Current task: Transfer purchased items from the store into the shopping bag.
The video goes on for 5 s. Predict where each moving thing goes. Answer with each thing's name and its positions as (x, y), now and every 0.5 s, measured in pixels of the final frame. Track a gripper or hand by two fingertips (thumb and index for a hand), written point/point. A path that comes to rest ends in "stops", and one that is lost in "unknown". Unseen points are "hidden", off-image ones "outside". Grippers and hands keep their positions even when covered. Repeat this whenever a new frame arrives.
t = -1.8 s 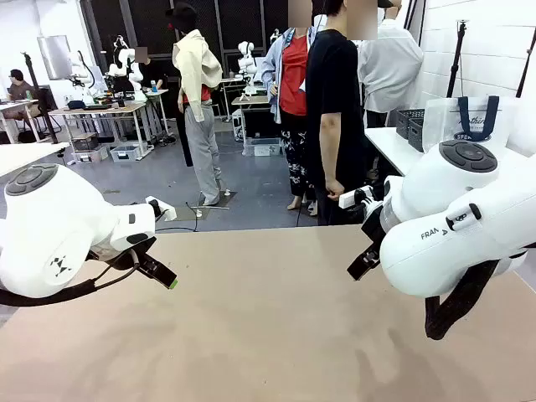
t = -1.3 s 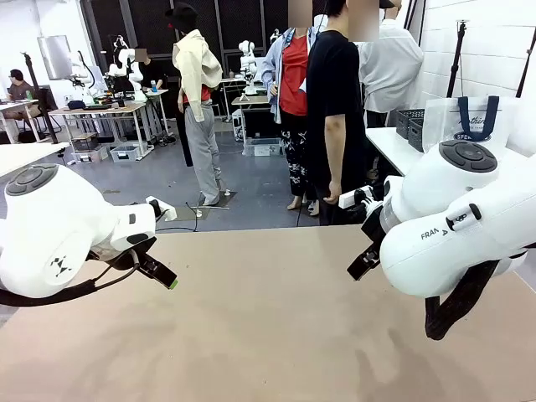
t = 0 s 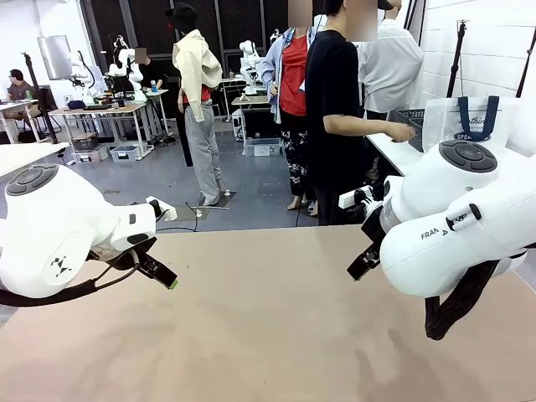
translucent white shopping bag with navy handles: (469, 127) (469, 127) (470, 126) (468, 124) (454, 115) (423, 119) (358, 159) (296, 204) (281, 227) (271, 242) (271, 245)
hand on the left: (413, 131)/(410, 139) (430, 133)/(436, 136) (431, 132)/(433, 138) (429, 130)/(427, 139) (413, 124)/(412, 133) (375, 128)/(374, 138) (319, 150)/(316, 162) (279, 175)/(275, 187) (268, 190)/(262, 203) (261, 200)/(254, 213) (262, 201)/(257, 214)
hand on the right: outside outside outside outside outside (355, 172)/(356, 179) outside (370, 205)/(374, 216) (368, 207)/(373, 218) (368, 208)/(373, 219) outside
robot's left gripper: (174, 286)/(148, 270) (174, 286)/(148, 270) (174, 286)/(148, 270) (174, 286)/(148, 270) (174, 286)/(148, 270) (174, 286)/(148, 270) (174, 286)/(148, 270) (174, 286)/(148, 270) (175, 288)/(148, 272) (185, 283)/(159, 268) (176, 230)/(148, 225)
robot's right gripper: (381, 257)/(353, 277) (381, 257)/(353, 277) (381, 257)/(353, 277) (381, 257)/(353, 277) (381, 257)/(353, 277) (381, 257)/(353, 277) (381, 257)/(353, 277) (381, 257)/(353, 277) (381, 259)/(353, 279) (368, 264)/(339, 284) (367, 222)/(337, 236)

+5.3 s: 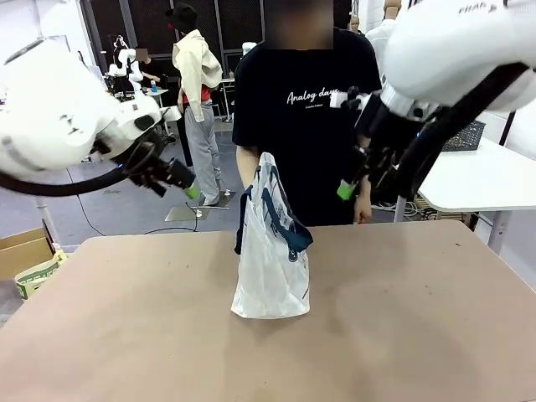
dark gray plastic basket: (446, 133) (446, 133) (446, 133) (446, 133) (446, 133) (446, 133) (446, 133) (446, 133) (445, 132) (440, 128) (432, 132)
hand on the left: (264, 201)/(259, 214) (298, 207)/(288, 215) (298, 219)/(289, 223) (295, 214)/(289, 223) (312, 211)/(309, 224) (353, 199)/(345, 208) (398, 153)/(393, 164) (422, 142)/(416, 153) (439, 139)/(432, 150) (442, 134)/(435, 146) (427, 137)/(422, 148)
hand on the right: (356, 219)/(362, 224) (355, 205)/(359, 210) (354, 196)/(358, 201) outside outside outside (385, 126)/(389, 130) (401, 124)/(405, 128) (416, 122)/(421, 126) outside (397, 116)/(404, 122)
robot's left gripper: (193, 199)/(164, 197) (218, 184)/(190, 182) (221, 180)/(192, 180) (232, 158)/(199, 166) (240, 152)/(209, 160) (243, 151)/(212, 160) (247, 160)/(215, 169) (252, 166)/(219, 177) (253, 169)/(219, 179) (257, 181)/(222, 190) (254, 191)/(218, 199)
robot's right gripper: (371, 188)/(342, 199) (365, 173)/(336, 183) (365, 170)/(336, 179) (335, 157)/(300, 156) (319, 171)/(282, 163) (318, 171)/(281, 163) (319, 172)/(282, 159) (310, 175)/(274, 161) (309, 175)/(273, 161) (307, 189)/(272, 175) (301, 187)/(266, 173)

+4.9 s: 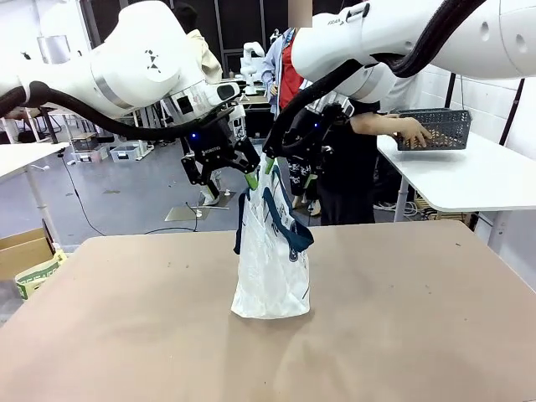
translucent white shopping bag with navy handles: (271, 245) (271, 245) (270, 245) (269, 245) (269, 244) (266, 244) (263, 245) (254, 244) (254, 241) (254, 244) (254, 247)
dark gray plastic basket: (433, 130) (427, 139) (406, 156) (387, 173) (396, 201) (405, 233) (410, 251) (415, 259) stops
yellow-handled tool: hidden hidden hidden (367, 182) (369, 210) (375, 241) (378, 259) (382, 266) (382, 266) (381, 264) (380, 262)
yellowish tape roll: hidden hidden hidden (385, 177) (392, 207) (399, 233) (402, 252) (408, 260) stops
white marker with blue cap: hidden hidden hidden hidden hidden (381, 231) (381, 250) (385, 255) (385, 255) hidden hidden
brown notebook: hidden hidden hidden hidden hidden (386, 243) (392, 262) (397, 270) stops
hand on the left: (430, 136)/(425, 147) (415, 141)/(410, 152) (377, 144)/(375, 164) (344, 148)/(345, 176) (350, 168)/(347, 199) (356, 193)/(352, 222) (354, 208)/(352, 236) (356, 213)/(353, 241) (361, 193)/(357, 209) (377, 221)/(370, 235) (392, 248)/(383, 262)
hand on the right: (399, 116)/(405, 121) (391, 120)/(397, 126) (375, 131)/(377, 141) (361, 141)/(360, 155) (374, 161)/(364, 178) (386, 180)/(374, 197) (383, 195)/(372, 212) (387, 199)/(374, 218) (380, 188)/(386, 202) (392, 220)/(402, 230) (403, 252)/(417, 259)
robot's left gripper: (255, 190)/(220, 198) (252, 192)/(216, 199) (252, 194)/(219, 201) (247, 200)/(231, 203) (241, 200)/(240, 201) (242, 200)/(241, 200) (238, 196)/(237, 197) (220, 198)/(219, 199) (193, 213)/(192, 213) (192, 216)/(191, 217) (186, 219)/(185, 220)
robot's right gripper: (303, 188)/(267, 174) (297, 190)/(262, 176) (295, 191)/(260, 178) (294, 192)/(262, 180) (283, 192)/(269, 187) (274, 191)/(274, 191) (279, 198)/(279, 198) (284, 197)/(284, 197) (301, 191)/(300, 191) stops

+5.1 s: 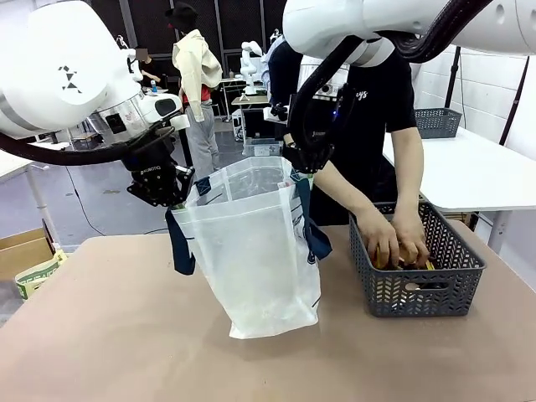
yellow-handled tool: (380, 261) (322, 178) (265, 124) (236, 132) (223, 173) (226, 200) hidden hidden hidden hidden hidden
black stapler: (399, 262) (396, 198) hidden (230, 119) (240, 155) (254, 249) (250, 299) (245, 301) stops
yellowish tape roll: (408, 257) (401, 195) hidden (242, 121) (248, 151) (252, 184) (256, 241) (258, 272) stops
white marker with blue cap: hidden (386, 255) (386, 255) (386, 255) (386, 255) (386, 255) (386, 255) (386, 255) (389, 255) (394, 255) (399, 255)
small red item: hidden (377, 245) (389, 241) (394, 240) (394, 240) (394, 240) (394, 240) (394, 240) hidden hidden hidden
hand on the left: (395, 254)/(386, 267) (332, 175)/(324, 183) (264, 117)/(262, 125) (230, 119)/(227, 131) (223, 158)/(217, 175) (226, 187)/(222, 204) (229, 201)/(225, 216) (245, 157)/(241, 171) (287, 154)/(284, 167) (342, 201)/(338, 214) (397, 248)/(392, 262)
hand on the right: (405, 258)/(420, 265) (387, 191)/(404, 204) (357, 142)/(361, 153) (280, 114)/(277, 137) (238, 130)/(250, 159) (241, 167)/(261, 189) (238, 180)/(255, 202) outside outside outside (418, 262)/(435, 266)
robot's left gripper: (185, 219)/(184, 219) (182, 214)/(181, 214) (177, 215)/(176, 215) (177, 223)/(176, 223) (186, 232)/(185, 232) stops
robot's right gripper: (305, 192)/(305, 192) (307, 189)/(307, 189) (309, 201)/(309, 201) (311, 211)/(311, 211) stops

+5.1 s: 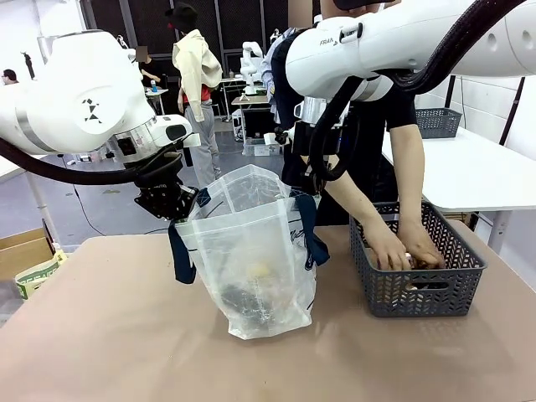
white marker with blue cap: (400, 255) (403, 233) (355, 185) (232, 100) hidden hidden hidden hidden hidden hidden hidden
black-handled scissors: (424, 260) (428, 254) (429, 219) (425, 141) (300, 123) (236, 154) (243, 202) (256, 235) (252, 255) (254, 283) (254, 283)
yellow utility knife: hidden hidden (421, 221) (410, 168) (308, 116) (245, 126) (235, 164) (252, 242) (278, 311) (285, 312) (285, 312)
hand on the left: (408, 257)/(403, 271) (407, 239)/(404, 254) (360, 194)/(361, 210) (243, 111)/(252, 126) (238, 178)/(230, 193) (225, 181)/(218, 193) (217, 150)/(210, 160) (225, 141)/(216, 152) (235, 149)/(232, 160) (277, 157)/(277, 169) (343, 167)/(337, 178)
hand on the right: (418, 262)/(435, 266) (417, 246)/(440, 252) (415, 213)/(436, 221) (410, 153)/(421, 166) (300, 110)/(308, 134) (239, 132)/(250, 154) (235, 177)/(252, 192) (245, 210)/(258, 219) (244, 176)/(250, 186) (291, 158)/(295, 173) (389, 233)/(407, 250)

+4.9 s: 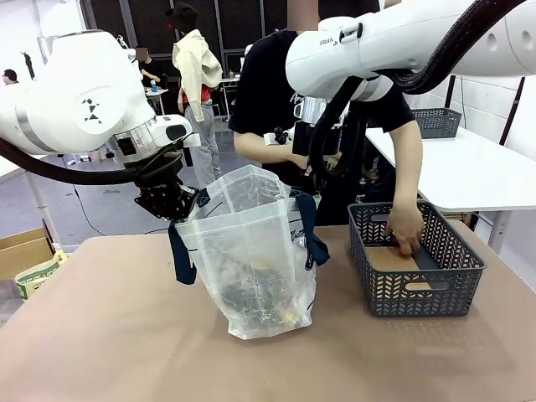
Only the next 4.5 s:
small red item: (399, 240) hidden hidden hidden hidden (234, 176) hidden hidden hidden hidden
brown notebook: (397, 270) (397, 258) (396, 245) (323, 190) (250, 135) (213, 121) (229, 170) (249, 219) (263, 249) (268, 264)
hand on the left: (335, 159)/(329, 170) (374, 200)/(368, 212) (413, 241)/(407, 255) (330, 180)/(320, 189) (247, 119)/(232, 124) (205, 98)/(188, 99) (224, 138)/(208, 135) (236, 176)/(224, 179) (236, 155)/(237, 167) (234, 106)/(252, 121)
hand on the right: (388, 234)/(406, 253) (395, 227)/(411, 240) (402, 219)/(416, 228) (333, 202)/(344, 211) (264, 185)/(273, 195) (235, 170)/(242, 180) (267, 157)/(273, 166) (305, 159)/(311, 169) (333, 169)/(336, 181) (341, 178)/(341, 193)

